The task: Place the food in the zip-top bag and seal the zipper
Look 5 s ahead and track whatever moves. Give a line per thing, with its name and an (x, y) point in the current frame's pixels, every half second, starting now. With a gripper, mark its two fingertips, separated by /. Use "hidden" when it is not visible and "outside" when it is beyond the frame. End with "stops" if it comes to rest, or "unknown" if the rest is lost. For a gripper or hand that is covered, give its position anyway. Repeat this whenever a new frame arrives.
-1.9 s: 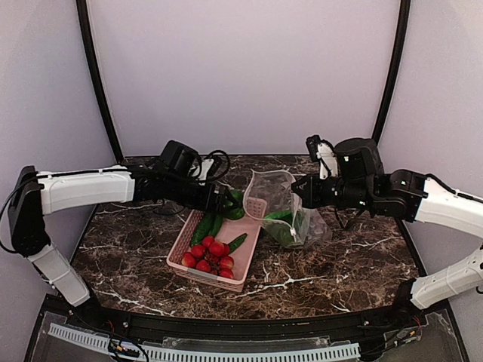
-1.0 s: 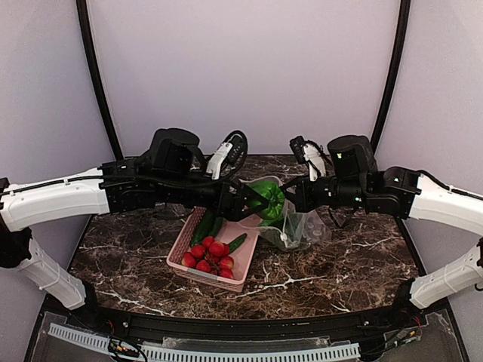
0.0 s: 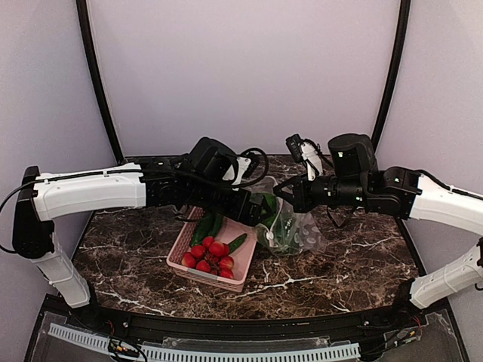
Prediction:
green bell pepper: (264, 209) (264, 217) (265, 220) (265, 220) (266, 219) (279, 197) (284, 204) (282, 207) stops
clear zip-top bag: (285, 218) (285, 219) (279, 217) (279, 217) (281, 216) (280, 198) (287, 201) (284, 205) (279, 215) stops
leafy green vegetable: (280, 233) (281, 234) (282, 235) (283, 235) (283, 235) (278, 223) (289, 228) (286, 231) (278, 234) (280, 235) (285, 235)
left gripper: (267, 203)/(264, 219) (267, 200)/(266, 222) (243, 201)/(243, 205) (238, 219)/(238, 222) (237, 214)/(237, 216) (265, 170)/(265, 173) (263, 181)/(263, 184) (249, 196)/(249, 199) (229, 208)/(229, 211) (229, 202)/(229, 205) (222, 187)/(221, 191)
right gripper: (274, 188)/(274, 191) (274, 188)/(274, 191) (275, 187)/(275, 190) (275, 186)/(275, 189) (276, 186)/(276, 189) (294, 167)/(294, 170) (299, 166)/(299, 169) (297, 169)/(297, 172) (290, 177)/(290, 180) stops

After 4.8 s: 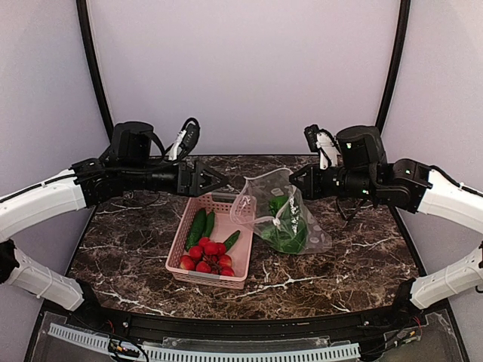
green bell pepper: (281, 209) (281, 209) (281, 209) (281, 209) (281, 209) (281, 209) (281, 209) (281, 209) (280, 210) (275, 212) (269, 218)
clear zip-top bag: (280, 214) (281, 214) (281, 213) (281, 213) (281, 213) (282, 213) (283, 213) (283, 213) (280, 216) (277, 222) (275, 229)
thick dark green cucumber: (196, 228) (196, 228) (196, 228) (194, 229) (195, 228) (197, 227) (196, 228) (197, 210) (199, 194) (217, 222) (234, 229)
green chili pepper: (209, 226) (209, 226) (209, 226) (207, 226) (209, 226) (214, 227) (221, 232) stops
leafy green vegetable: (285, 235) (286, 235) (286, 235) (286, 235) (286, 235) (287, 235) (288, 235) (288, 235) (285, 237) (281, 241) (277, 247)
left gripper: (229, 179)/(229, 183) (208, 201)/(205, 208) (204, 221)/(195, 225) (206, 231)/(191, 231) (207, 232)/(191, 231) (207, 233)/(192, 231) (206, 235)/(192, 234) (205, 212)/(194, 215) (209, 195)/(203, 201) (227, 223)/(221, 228) (243, 230)/(237, 235)
right gripper: (289, 177)/(289, 180) (290, 177)/(290, 180) (291, 177)/(291, 180) (291, 178)/(291, 181) (291, 178)/(291, 181) (292, 178)/(292, 181) (294, 178)/(294, 181) (294, 178)/(294, 181) (283, 181)/(283, 184) (272, 189)/(272, 192) (261, 199)/(261, 202)

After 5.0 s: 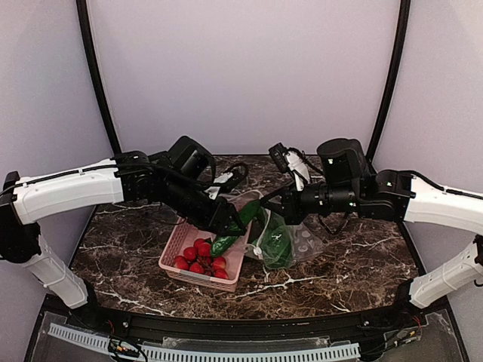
green bell pepper: (268, 219) (266, 222) (266, 222) (271, 219) (280, 211) stops
clear zip-top bag: (275, 230) (272, 230) (272, 230) (275, 226) (279, 219) stops
thick dark green cucumber: (235, 228) (247, 219) (257, 227) (263, 224) (272, 223) stops
green chili pepper: (223, 234) (223, 234) (223, 234) (223, 234) (223, 234) (223, 234) (223, 234) (223, 234) (222, 233) (217, 224) (205, 193)
leafy green vegetable: (276, 247) (272, 250) (272, 250) (277, 247) (286, 243) (286, 243) (286, 243) (286, 243) (286, 243) stops
left gripper: (244, 228)/(238, 234) (257, 215)/(251, 220) (260, 204)/(259, 219) (249, 204)/(251, 216) (216, 215)/(215, 220) (213, 226)/(210, 231) (218, 230)/(213, 239) (221, 233)/(215, 244) (222, 235)/(217, 243) (216, 228)/(211, 236) (203, 204)/(199, 210)
right gripper: (260, 200)/(260, 203) (257, 206)/(257, 209) (258, 206)/(258, 209) (268, 198)/(268, 201) (286, 186)/(286, 189) (285, 187)/(285, 190) (285, 188)/(285, 191) (285, 188)/(285, 191) (286, 188)/(286, 191) (289, 187)/(289, 190) (290, 186)/(290, 189)

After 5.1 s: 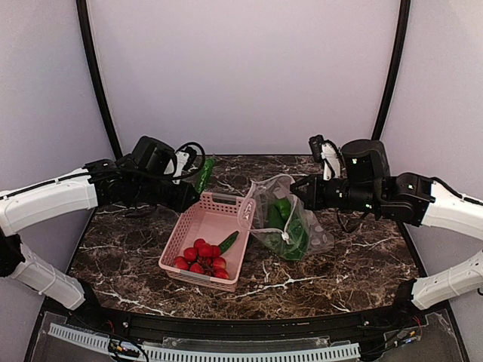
green bell pepper: (282, 210) (279, 211) (277, 213) (272, 218) (269, 221) (270, 221) (271, 220) (274, 217) (276, 214) (278, 212) (280, 211)
clear zip-top bag: (283, 219) (280, 220) (278, 222) (275, 227) (273, 230) (274, 229) (275, 228) (276, 225) (278, 223) (281, 221) (283, 220)
thick dark green cucumber: (275, 222) (272, 223) (269, 224) (262, 229) (259, 232) (260, 231) (261, 229) (265, 227) (267, 225) (270, 224) (272, 222)
green chili pepper: (201, 183) (222, 206) (230, 227) (241, 231) (248, 223) (256, 225) (260, 224) (266, 227) (271, 228) (276, 228) (279, 227)
leafy green vegetable: (290, 241) (286, 243) (285, 243) (279, 248) (276, 250) (277, 249) (278, 248) (280, 247) (283, 246) (287, 244) (289, 243)
left gripper: (199, 195)/(195, 201) (216, 223)/(213, 228) (227, 239)/(223, 245) (241, 239)/(238, 244) (250, 226)/(247, 232) (256, 222)/(253, 228) (252, 217)/(251, 223) (220, 215)/(219, 219) (216, 223)/(213, 229) (227, 233)/(220, 242) (230, 239)/(223, 248)
right gripper: (290, 186)/(290, 189) (282, 190)/(282, 193) (274, 191)/(274, 194) (264, 200)/(264, 203) (259, 206)/(259, 209) (260, 204)/(260, 207) (264, 200)/(264, 203) (275, 196)/(275, 199) (282, 192)/(282, 195) (287, 189)/(287, 192) (289, 188)/(289, 191)

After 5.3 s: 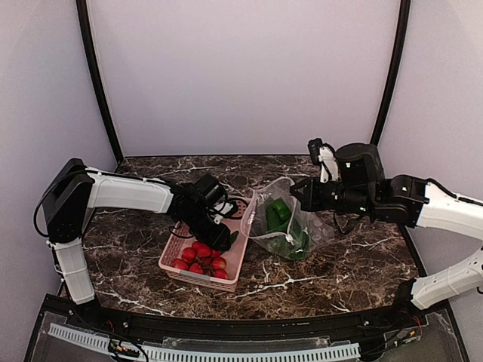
green bell pepper: (281, 210) (283, 210) (282, 211) (281, 212) (279, 210) (274, 214) (270, 222) (269, 227) stops
clear zip-top bag: (285, 219) (286, 220) (286, 221) (286, 221) (283, 219) (279, 222) (277, 229) (275, 232) stops
thick dark green cucumber: (273, 222) (275, 222) (274, 223) (274, 223) (272, 221) (267, 224) (262, 231) (260, 235) stops
green chili pepper: (281, 227) (283, 228) (283, 229) (283, 229) (279, 226) (272, 229) (266, 238) (263, 243) stops
long thin cucumber: (220, 249) (217, 248) (210, 223) (207, 204) (225, 226) (234, 257) (232, 253) (231, 244) stops
leafy green vegetable: (291, 242) (293, 242) (293, 243) (292, 244) (289, 241) (284, 241) (281, 248) (280, 252) stops
left gripper: (230, 242)/(223, 250) (226, 239)/(220, 247) (219, 208)/(214, 216) (216, 184)/(212, 190) (236, 202)/(233, 208) (251, 235)/(248, 240) (253, 228)/(249, 233) (250, 227)/(246, 233) (223, 229)/(221, 234) (208, 251)/(206, 256) (212, 251)/(209, 257)
right gripper: (290, 188)/(290, 191) (293, 190)/(293, 193) (293, 191)/(293, 194) (291, 192)/(291, 195) (285, 188)/(285, 191) (272, 192)/(272, 195) (263, 206)/(263, 209) (260, 211)/(260, 214) stops

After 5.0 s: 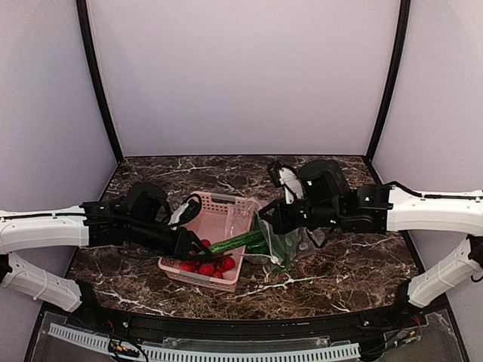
thick dark green cucumber: (260, 235) (260, 235) (265, 238) (271, 242) (274, 242) (273, 239) stops
green chili pepper: (263, 244) (263, 244) (268, 245) (273, 247) (275, 246) (275, 244) stops
long thin cucumber: (232, 242) (234, 237) (252, 239) (270, 241) (276, 238) (275, 231) (274, 224) stops
left gripper: (212, 252)/(209, 257) (213, 244)/(210, 250) (231, 243)/(228, 248) (250, 242)/(246, 247) (255, 239)/(252, 244) (235, 227)/(233, 232) (219, 224)/(218, 228) (212, 225)/(212, 230) stops
right gripper: (258, 212)/(258, 215) (256, 213)/(256, 216) (254, 209)/(254, 212) (253, 206)/(253, 209) (257, 204)/(257, 207) (254, 197)/(254, 200) (246, 189)/(247, 193) (245, 197)/(247, 201) (276, 262)/(277, 266) (269, 258)/(270, 263) (264, 251)/(265, 256)

